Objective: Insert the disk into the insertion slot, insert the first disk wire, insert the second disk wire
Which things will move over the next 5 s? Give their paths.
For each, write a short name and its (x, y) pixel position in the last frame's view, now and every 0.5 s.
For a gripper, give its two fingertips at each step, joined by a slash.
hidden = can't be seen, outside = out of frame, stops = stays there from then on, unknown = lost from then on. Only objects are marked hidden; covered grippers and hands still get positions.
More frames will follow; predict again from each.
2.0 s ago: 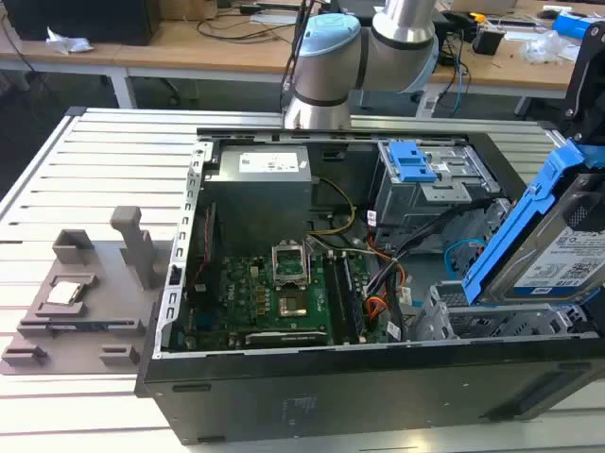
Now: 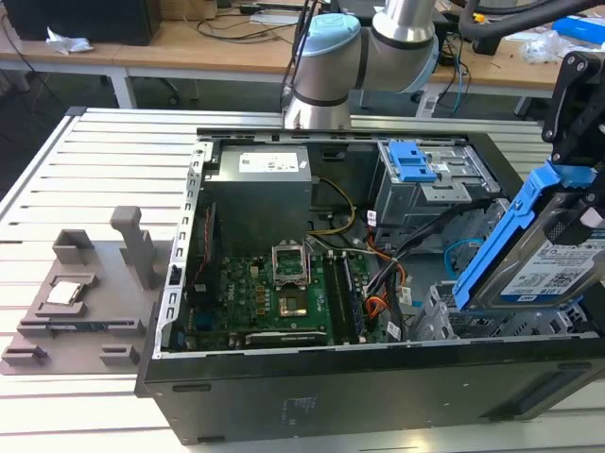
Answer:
hard drive in blue caddy: (552, 243) (547, 243) (542, 243) (534, 241) (529, 243) (526, 247) (522, 252) (518, 258) (514, 263) (511, 269) (507, 274)
gripper: (546, 208)/(564, 234) (541, 215)/(559, 241) (537, 215)/(555, 241) (527, 204)/(543, 228) (521, 207)/(537, 230) (517, 213)/(532, 237) (514, 219)/(528, 242) (510, 224)/(524, 247) (507, 229)/(520, 253) (504, 234)/(517, 257) (500, 239)/(513, 262)

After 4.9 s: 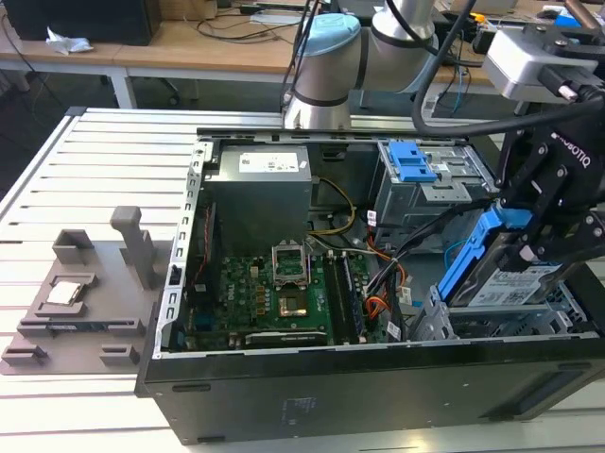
hard drive in blue caddy: (508, 273) (503, 281) (496, 292) (480, 314) (474, 323) stops
gripper: (501, 238)/(514, 261) (499, 241)/(512, 264) (499, 241)/(512, 264) (498, 238)/(513, 266) (505, 252)/(505, 253) (505, 252)/(505, 253) (504, 254)/(504, 254) (502, 257)/(502, 258) (501, 260)/(501, 260) (498, 264)/(498, 264) (496, 268)/(496, 269)

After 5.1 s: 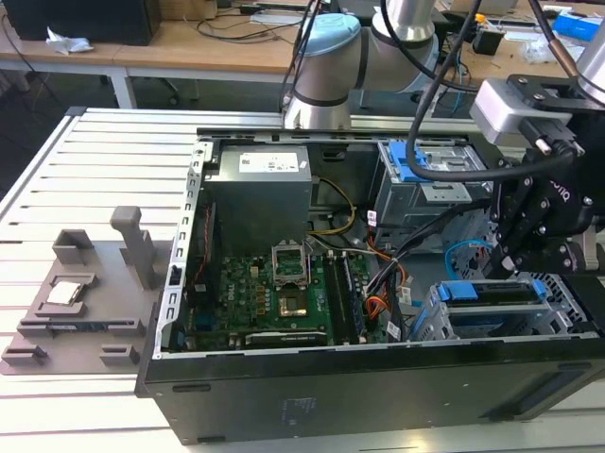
gripper: (497, 269)/(497, 269) (504, 270)/(504, 270) (504, 270)/(505, 270) (504, 270)/(505, 270) (505, 270)/(505, 270) (501, 262)/(509, 278) (503, 254)/(515, 277) (507, 247)/(520, 270) (505, 241)/(517, 263) (500, 227)/(512, 247) (518, 223)/(530, 243)

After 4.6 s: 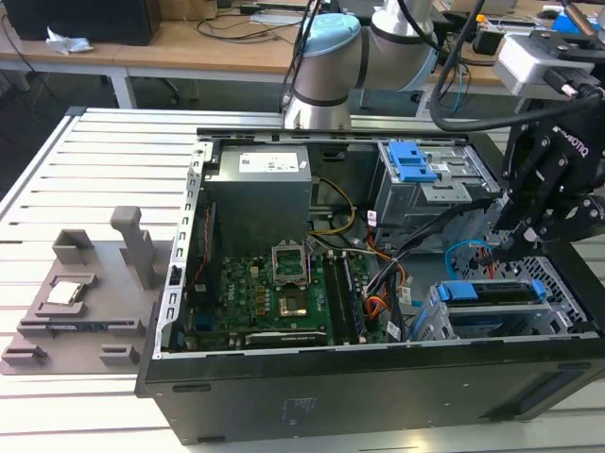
gripper: (503, 226)/(515, 246) (519, 224)/(532, 243) (518, 229)/(530, 249) (512, 237)/(524, 256) (510, 241)/(522, 260) (513, 246)/(519, 255) (515, 248)/(518, 253) (521, 258)/(524, 263) (522, 266)/(525, 271) (520, 270)/(523, 275) (522, 271)/(524, 276)

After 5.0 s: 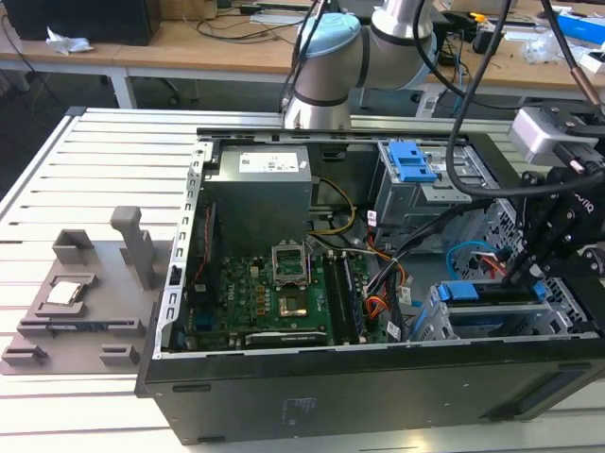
gripper: (522, 271)/(524, 276) (521, 273)/(524, 278) (520, 274)/(522, 279) (520, 269)/(526, 280) (527, 258)/(533, 269) (531, 257)/(531, 258) (533, 254)/(533, 254) (533, 254)/(534, 254) (533, 254)/(534, 254) (532, 251)/(535, 256) (525, 246)/(534, 261)

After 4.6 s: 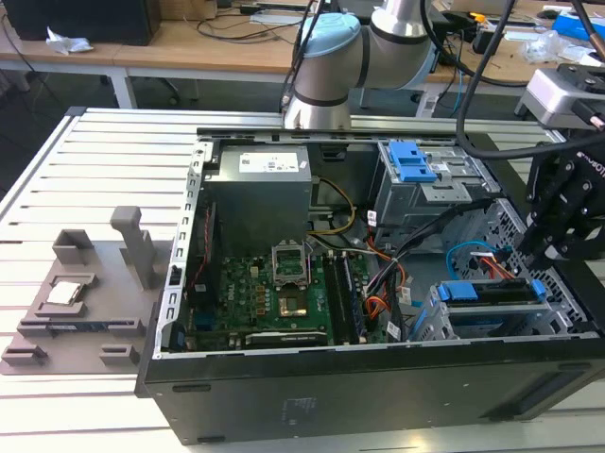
gripper: (531, 249)/(537, 259) (523, 246)/(533, 261) (522, 243)/(532, 258) (519, 239)/(530, 254) (514, 235)/(525, 250) (508, 236)/(520, 251) (506, 240)/(519, 254) (501, 243)/(514, 257) (499, 245)/(513, 259) (501, 247)/(510, 256) (504, 250)/(508, 255)

